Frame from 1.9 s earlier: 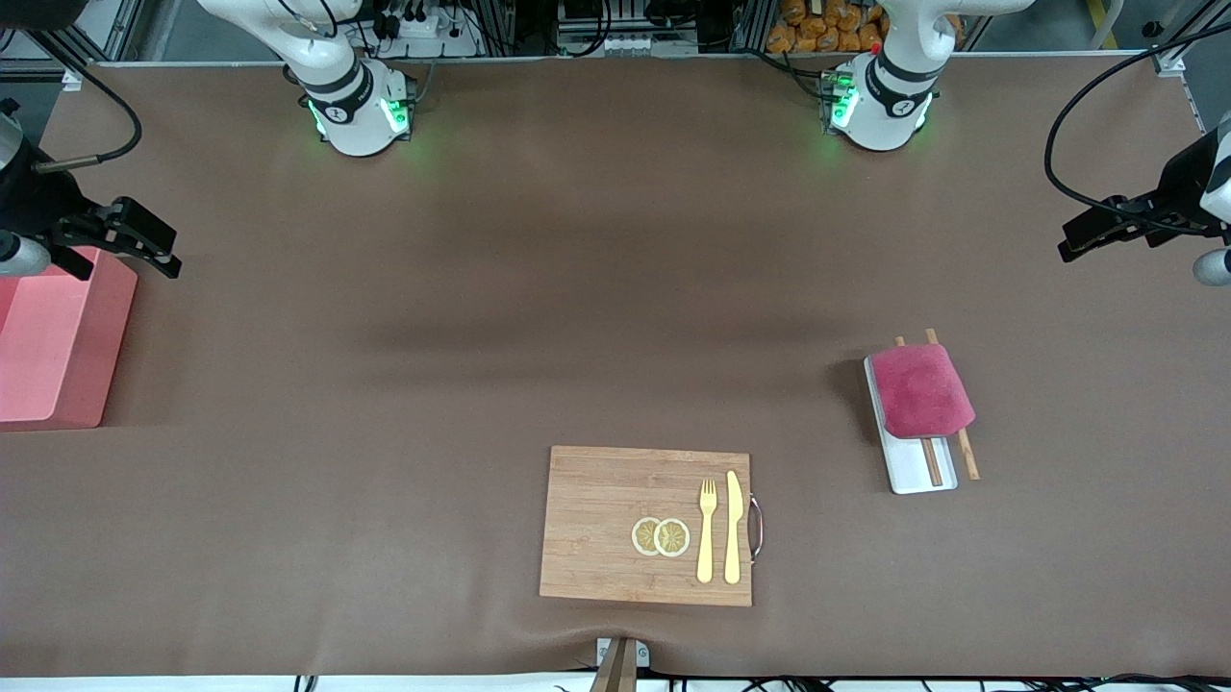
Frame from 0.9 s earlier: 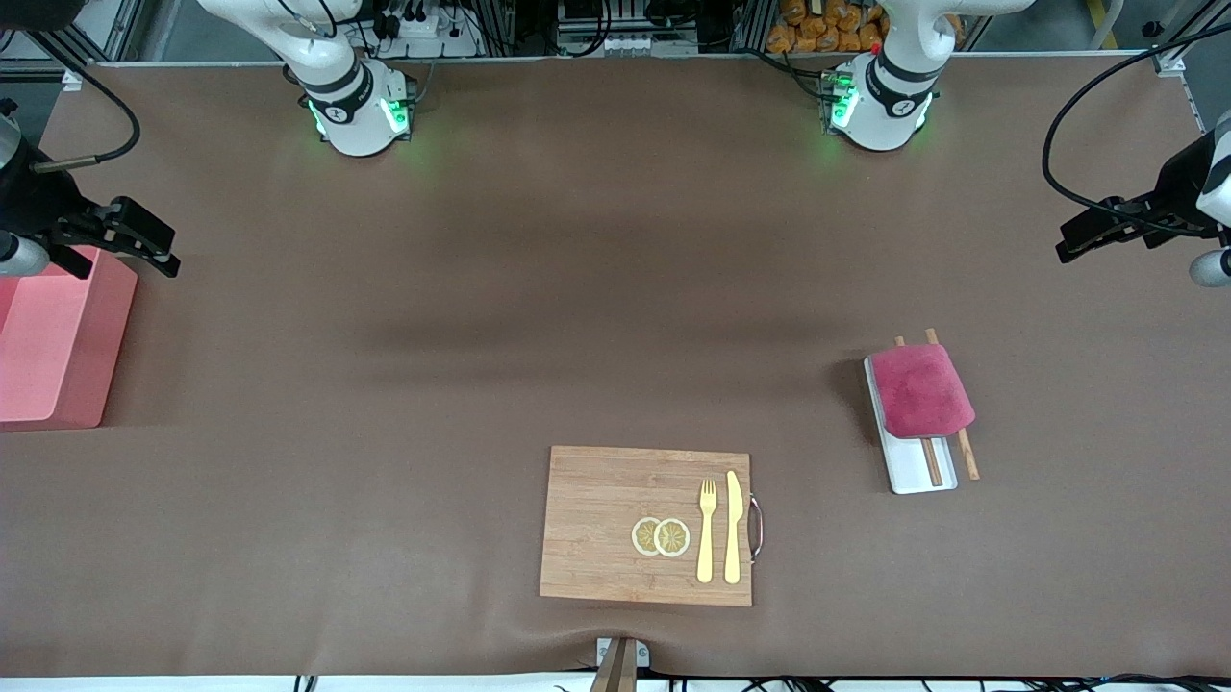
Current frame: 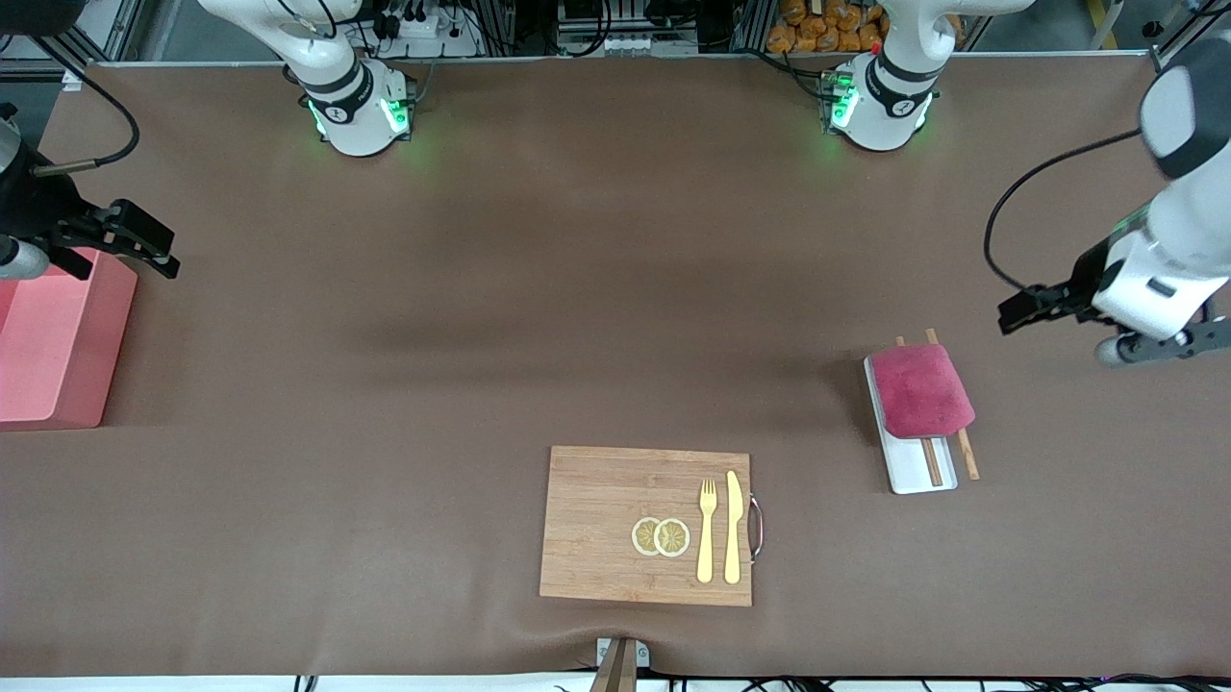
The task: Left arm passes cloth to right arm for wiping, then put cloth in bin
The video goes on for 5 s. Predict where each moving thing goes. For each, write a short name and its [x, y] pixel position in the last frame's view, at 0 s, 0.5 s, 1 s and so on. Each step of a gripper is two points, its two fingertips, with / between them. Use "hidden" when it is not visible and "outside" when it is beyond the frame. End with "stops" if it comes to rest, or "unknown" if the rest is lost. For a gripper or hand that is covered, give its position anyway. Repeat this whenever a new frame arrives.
pink cloth: [921, 390] [921, 390] [921, 390] [921, 390] [922, 390] [924, 390] [925, 390] [921, 391] [857, 384] [726, 364] [600, 346]
robot's left gripper: [1006, 328]/[1074, 316] [962, 381]/[1022, 370] [935, 389]/[988, 380] [933, 387]/[971, 380] [939, 386]/[962, 382] [946, 385]/[955, 384] [949, 386]/[952, 385] [943, 392]/[945, 392] [887, 372]/[889, 371] [749, 334]/[750, 333] [601, 337]/[602, 335]
robot's right gripper: [92, 273]/[173, 271] [95, 276]/[175, 274] [90, 276]/[170, 276] [93, 278]/[172, 277] [95, 277]/[173, 277] [96, 277]/[174, 276] [103, 272]/[180, 274] [154, 253]/[225, 266] [200, 227]/[257, 252] [321, 205]/[357, 252] [423, 233]/[453, 287]

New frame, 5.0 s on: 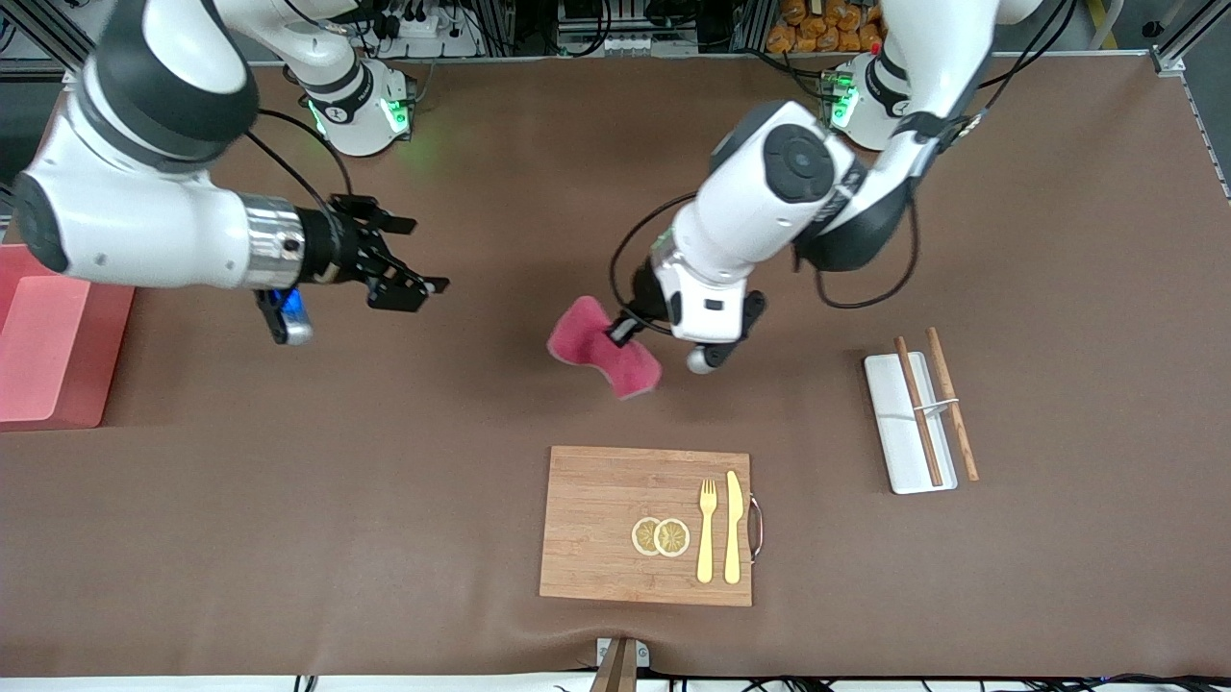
pink cloth: [604, 346] [552, 341] [520, 336] [525, 329] [516, 334] [465, 355] [409, 384] [326, 407] [190, 416] [234, 417] [352, 414]
robot's left gripper: [610, 337]/[611, 335] [535, 327]/[536, 325] [523, 328]/[524, 326] [518, 324]/[518, 322] [530, 345]/[542, 311] [681, 344]/[720, 297] [887, 325]/[951, 299] [972, 323]/[1045, 306] [990, 320]/[1063, 305] [1024, 286]/[1102, 271] [1031, 274]/[1105, 259]
robot's right gripper: [417, 229]/[447, 283] [460, 280]/[481, 337] [478, 296]/[491, 351] [513, 317]/[515, 325] [503, 322]/[504, 325] [455, 345]/[457, 347] [446, 379]/[448, 380] [303, 405]/[306, 405] [161, 418]/[165, 418] [178, 427]/[182, 426] [329, 426]/[332, 426]

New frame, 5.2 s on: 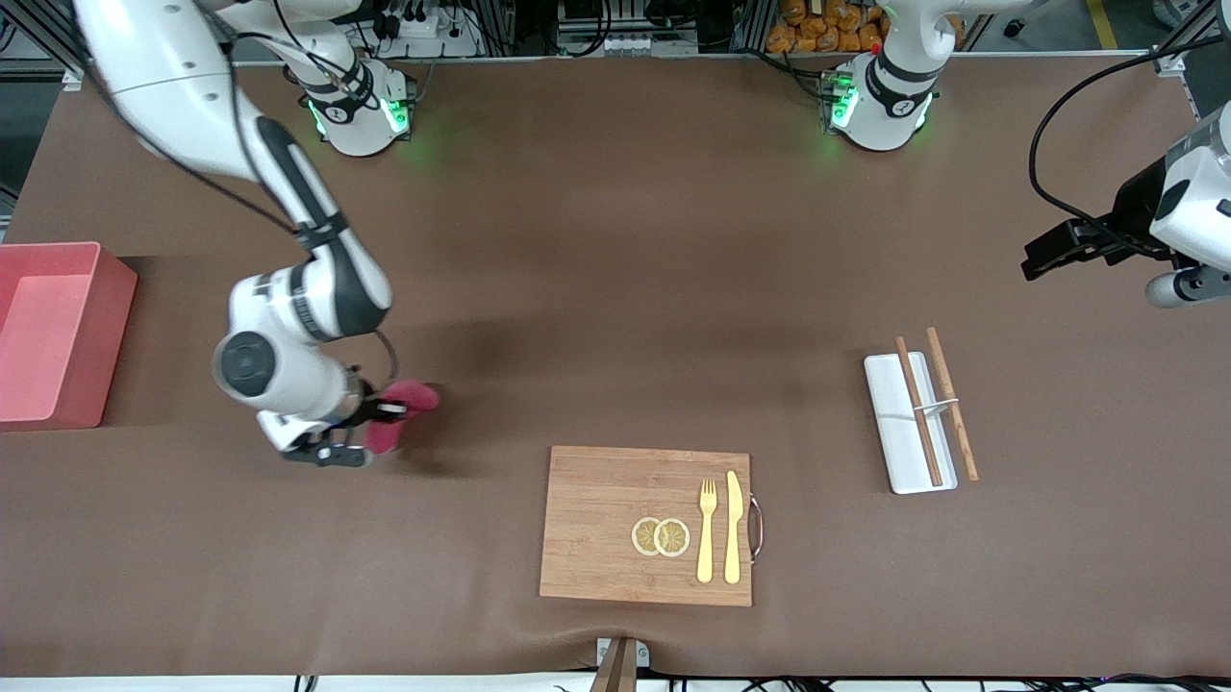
pink cloth: [396, 413] [444, 404] [352, 416] [210, 409] [143, 385] [75, 361] [35, 346] [44, 343] stops
robot's left gripper: [1029, 274]/[1102, 259] [1030, 271]/[1104, 256] [1015, 268]/[1090, 256] [1005, 266]/[1080, 255] stops
robot's right gripper: [383, 417]/[386, 418] [452, 404]/[455, 405] [342, 424]/[346, 424] [147, 405]/[151, 404] outside outside outside/[12, 339] outside outside/[1, 345] [81, 377]/[145, 365] [134, 313]/[204, 318]

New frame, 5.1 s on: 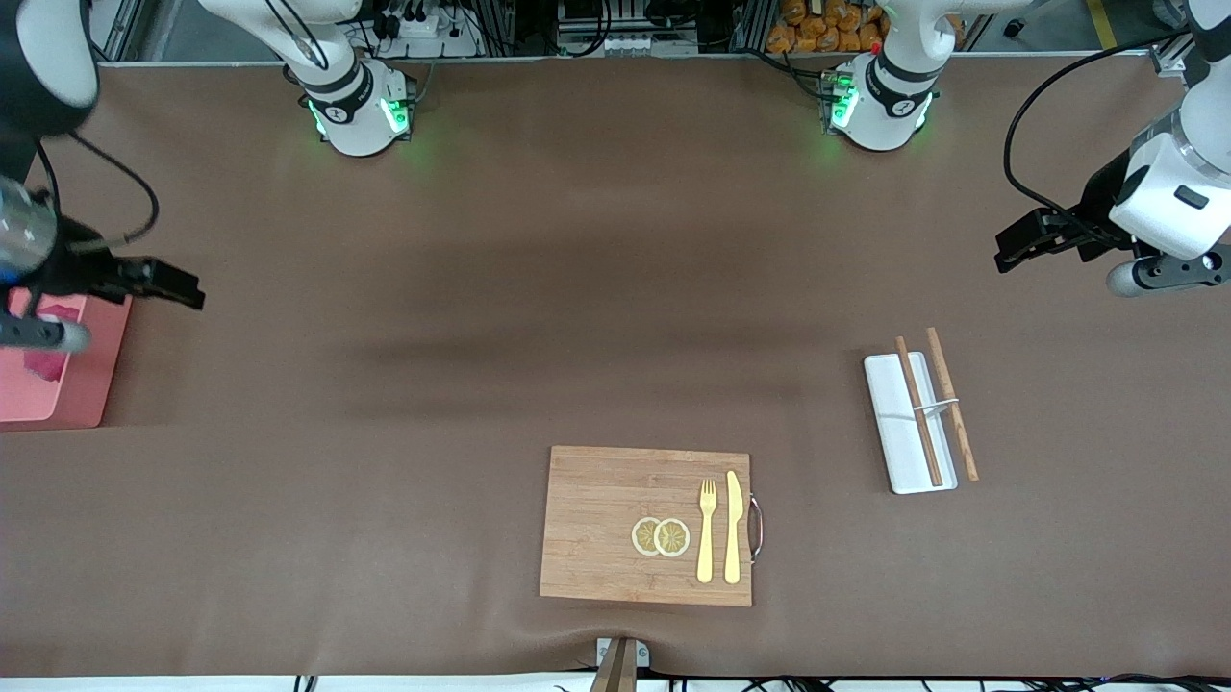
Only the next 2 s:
robot's right gripper: [125, 295]/[198, 299] [131, 252]/[205, 252] [142, 261]/[216, 261] stops

